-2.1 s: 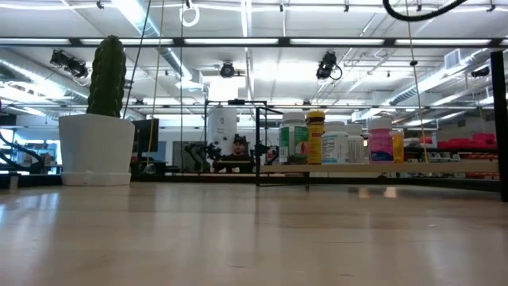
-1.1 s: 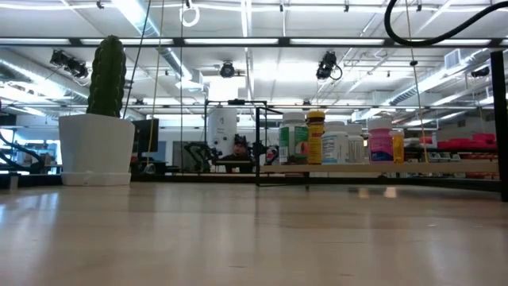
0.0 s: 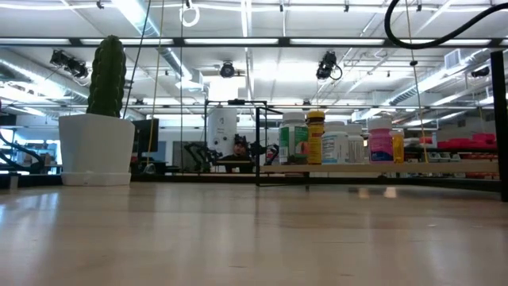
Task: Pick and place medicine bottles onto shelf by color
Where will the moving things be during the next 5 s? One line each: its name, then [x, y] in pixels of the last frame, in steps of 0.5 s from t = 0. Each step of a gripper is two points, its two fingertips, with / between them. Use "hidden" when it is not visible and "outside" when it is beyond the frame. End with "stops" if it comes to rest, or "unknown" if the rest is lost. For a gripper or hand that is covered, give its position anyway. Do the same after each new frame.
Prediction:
robot's right gripper: outside outside outside outside outside outside outside outside outside outside outside/[468, 4]

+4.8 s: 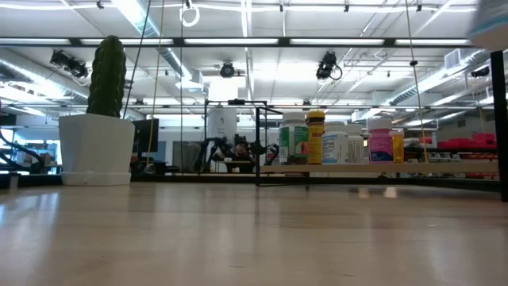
white medicine bottle with blue-striped label: [494, 15] [409, 68] [439, 114] [446, 130] [449, 139] stops
robot's right gripper: outside [412, 43]/[425, 51] [439, 93]/[448, 95] [460, 116]/[465, 116] [446, 118]/[453, 118] [456, 110]/[467, 110] [418, 49]/[438, 60] outside outside outside outside

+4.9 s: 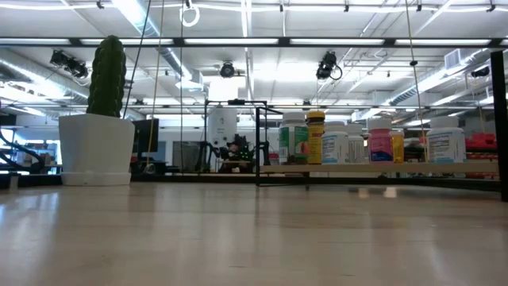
Tums bottle with blue lid: hidden hidden hidden hidden hidden hidden [429, 55] [447, 114] [440, 132] [444, 131] [446, 131]
robot's right gripper: outside outside outside outside outside outside [439, 34]/[438, 48] [450, 100]/[452, 103] [445, 120]/[448, 119] [441, 121]/[446, 119] [443, 117]/[452, 116]

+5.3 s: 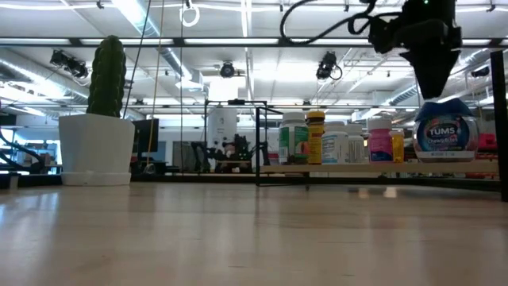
robot's left gripper: outside outside outside outside outside outside outside [138, 3]/[138, 3] [141, 28]/[141, 27] stops
robot's right gripper: [431, 100]/[439, 98] [387, 28]/[397, 40] outside outside outside outside outside outside [400, 8]/[399, 9] stops

